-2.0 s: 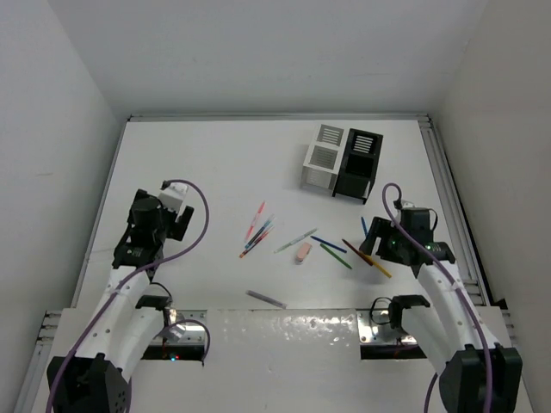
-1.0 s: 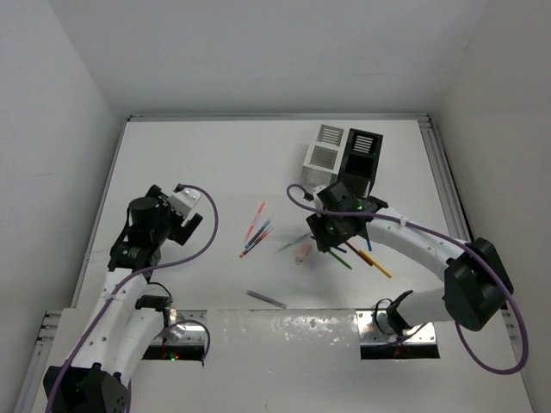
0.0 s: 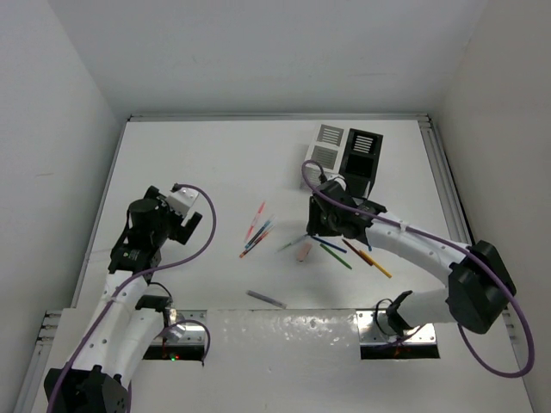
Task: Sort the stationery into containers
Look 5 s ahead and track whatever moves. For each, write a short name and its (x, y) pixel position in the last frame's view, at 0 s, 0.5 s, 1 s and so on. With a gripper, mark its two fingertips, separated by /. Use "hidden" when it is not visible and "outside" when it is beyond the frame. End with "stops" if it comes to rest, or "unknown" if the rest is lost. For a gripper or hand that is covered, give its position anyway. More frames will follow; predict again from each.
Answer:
robot's right gripper: (308, 229)/(320, 229) (355, 223)/(368, 224) (365, 237)/(377, 235) (359, 252)/(367, 248) (362, 257)/(369, 254) (362, 257)/(365, 256) (359, 255)/(361, 254) (356, 255)/(362, 254) (345, 254)/(363, 248) (338, 261)/(363, 251) (346, 256)/(356, 252)

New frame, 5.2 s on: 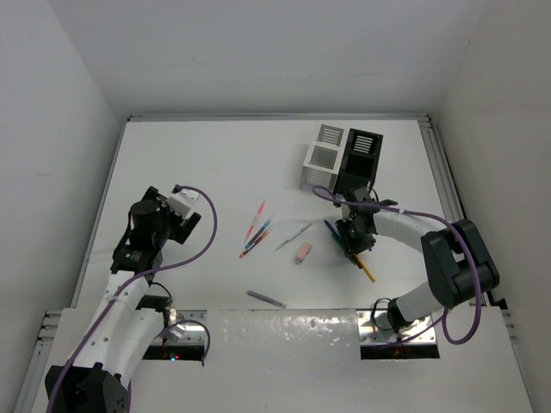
dark red pen: (352, 252) (350, 250) (350, 249) (349, 237) (348, 172) (354, 133) (356, 148) (354, 157) hidden hidden (351, 170)
translucent pale green pen: (294, 237) (292, 236) (297, 242) (300, 245) stops
robot's left gripper: (155, 202)/(184, 220) (155, 202)/(184, 220) (155, 202)/(184, 220) (155, 202)/(184, 219) (163, 185)/(194, 203) (166, 186)/(196, 203) (166, 187)/(196, 203) (164, 186)/(194, 202) stops
robot's right gripper: (346, 255)/(354, 252) (347, 254)/(348, 253) (347, 251)/(348, 251) (346, 246)/(347, 246) (339, 168)/(340, 168) (355, 125)/(357, 124) (358, 145)/(359, 145) (356, 158)/(357, 158) (354, 159)/(359, 159) (347, 146)/(362, 143) (333, 224)/(347, 219)

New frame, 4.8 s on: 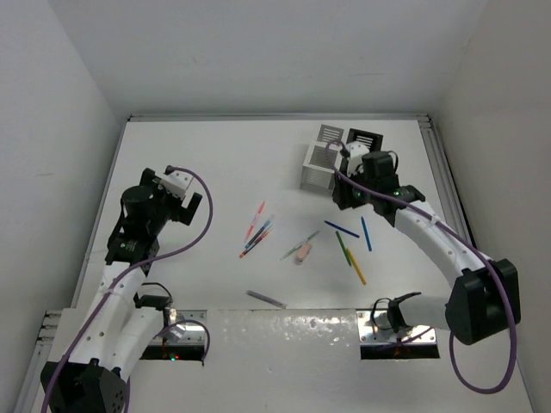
yellow pen: (356, 267) (356, 267) (354, 267) (346, 264) (344, 261) (345, 261) (345, 259) (346, 252) stops
green pen: (343, 249) (343, 249) (343, 249) (337, 247) (329, 246) stops
robot's right gripper: (334, 198)/(346, 194) (333, 256)/(354, 252) (340, 259)/(351, 257) (341, 252)/(342, 252) (341, 251)/(342, 251) (340, 250)/(341, 250) (343, 247)/(343, 247) (342, 235)/(342, 235) (347, 235)/(373, 230) (341, 236)/(365, 231) (329, 241)/(352, 232)

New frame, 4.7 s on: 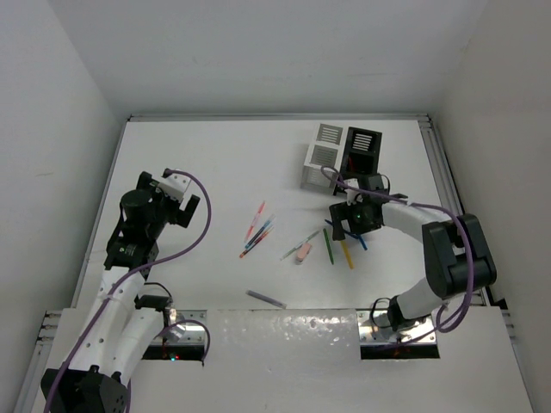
yellow pen: (346, 251) (346, 251) (343, 252) (344, 257) (348, 262) (351, 255) (354, 185) (357, 138) (362, 143) hidden hidden
light blue pen: (359, 234) (351, 238) (345, 241) (341, 245) (344, 250) stops
green pen: (329, 246) (329, 246) (333, 245) (336, 246) (338, 251) stops
robot's right gripper: (334, 238)/(357, 231) (326, 245)/(349, 234) (330, 243)/(343, 238) (336, 243)/(339, 242) (340, 248)/(341, 248) (340, 247)/(342, 246) (335, 170)/(337, 169) (360, 110)/(362, 110) (361, 128)/(363, 128) (360, 151)/(361, 151) (356, 153)/(361, 152)

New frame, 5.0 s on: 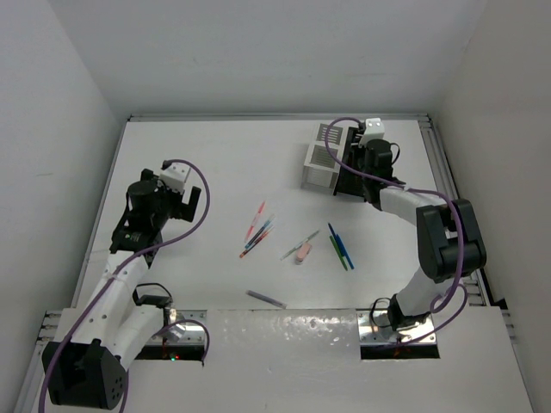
dark blue pen: (337, 239) (337, 239) (337, 239) (337, 239) (337, 239) (337, 239) (338, 234) (347, 200) (356, 165) (361, 140) (358, 146)
robot's right gripper: (356, 152)/(361, 152) (335, 154)/(364, 146) (322, 248)/(346, 236) (324, 253)/(345, 244) (337, 248)/(340, 247) (338, 248)/(340, 247) (341, 245)/(342, 244) (338, 192)/(339, 192) (359, 150)/(360, 149) (361, 153)/(363, 153) (360, 161)/(361, 161)

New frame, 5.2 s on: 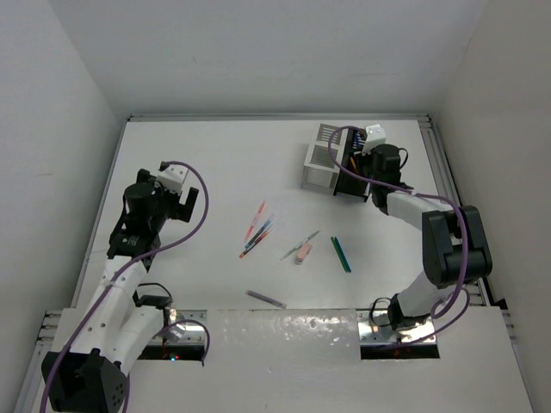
pink eraser: (303, 252) (303, 252) (303, 252) (303, 252) (303, 252) (303, 252) (304, 252) (309, 245) (312, 213) hidden hidden
robot's right gripper: (359, 161)/(363, 160) (358, 161)/(364, 160) (336, 153)/(363, 142) (326, 254)/(352, 243) (323, 248)/(341, 245) (291, 238)/(315, 240) (296, 248)/(313, 250) (309, 248)/(314, 248) (307, 187)/(312, 185) (319, 123)/(323, 120) (319, 150)/(323, 146)

